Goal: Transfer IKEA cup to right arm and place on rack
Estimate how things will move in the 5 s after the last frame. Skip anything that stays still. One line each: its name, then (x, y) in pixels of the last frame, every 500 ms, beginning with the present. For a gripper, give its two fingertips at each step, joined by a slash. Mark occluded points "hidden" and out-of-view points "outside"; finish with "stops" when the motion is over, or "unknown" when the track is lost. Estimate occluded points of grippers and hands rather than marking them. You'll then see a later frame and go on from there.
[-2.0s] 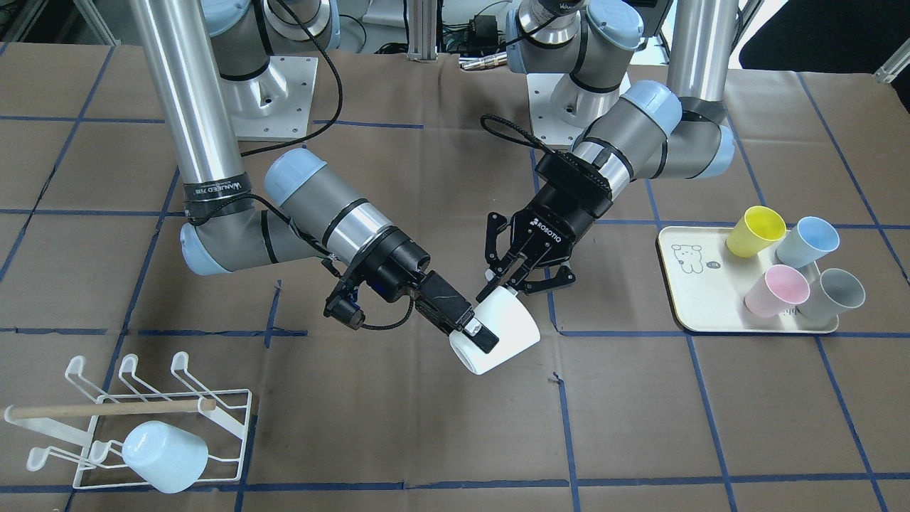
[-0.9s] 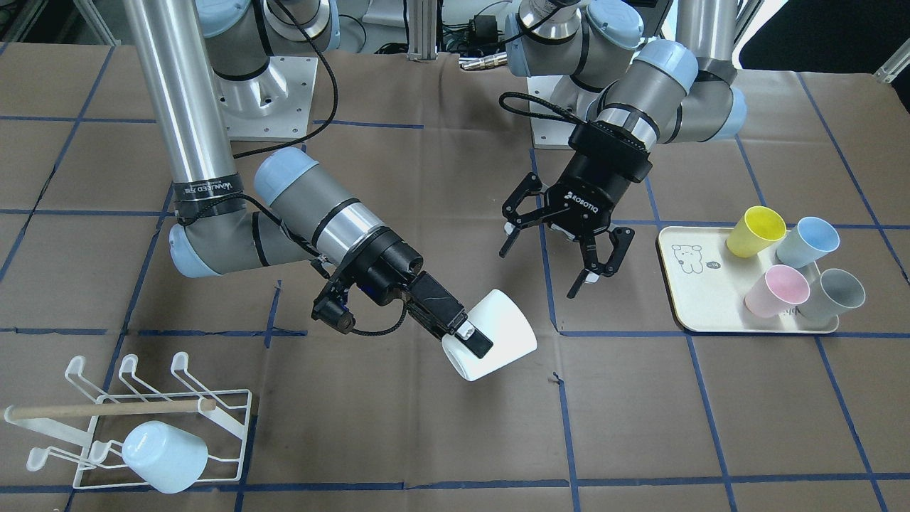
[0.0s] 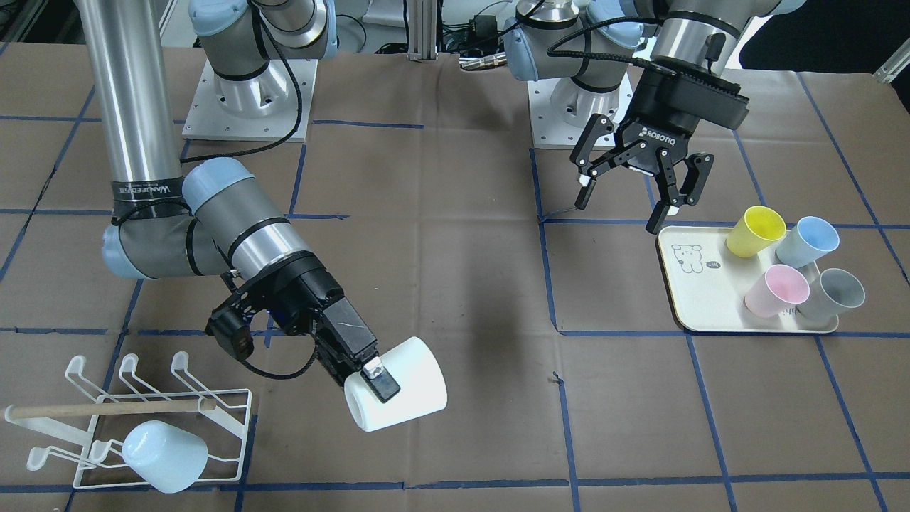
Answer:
white cup: (395, 384) (319, 409) (224, 428) (126, 445) (49, 459) (27, 462) (19, 464) (24, 464) (30, 463) (47, 460) (58, 460)
robot's left gripper: (646, 234)/(581, 212) (677, 206)/(610, 192) (686, 187)/(612, 182) (670, 191)/(599, 187) (668, 202)/(598, 199) stops
robot's right gripper: (394, 395)/(386, 408) (327, 407)/(297, 437) (256, 427)/(205, 460) (155, 443)/(88, 474) (67, 450)/outside (27, 455)/outside (17, 458)/outside (26, 461)/outside (35, 460)/outside (39, 459)/outside (44, 450)/outside

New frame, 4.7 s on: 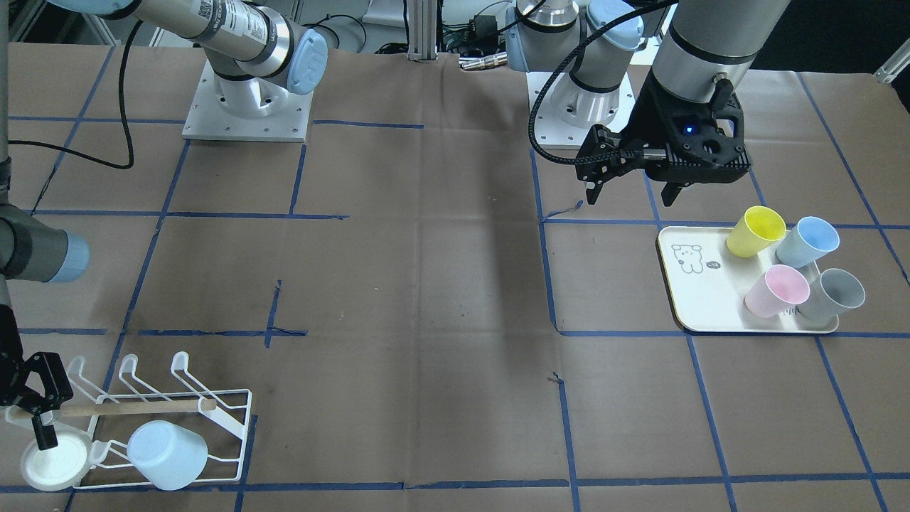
robot's right gripper: (42, 455)/outside (37, 450)/outside outside outside (20, 366)/outside (123, 291)/(47, 305) (207, 242)/(138, 253) (266, 202)/(195, 211) (279, 165)/(210, 172) (286, 164)/(219, 170) (286, 165)/(219, 170)

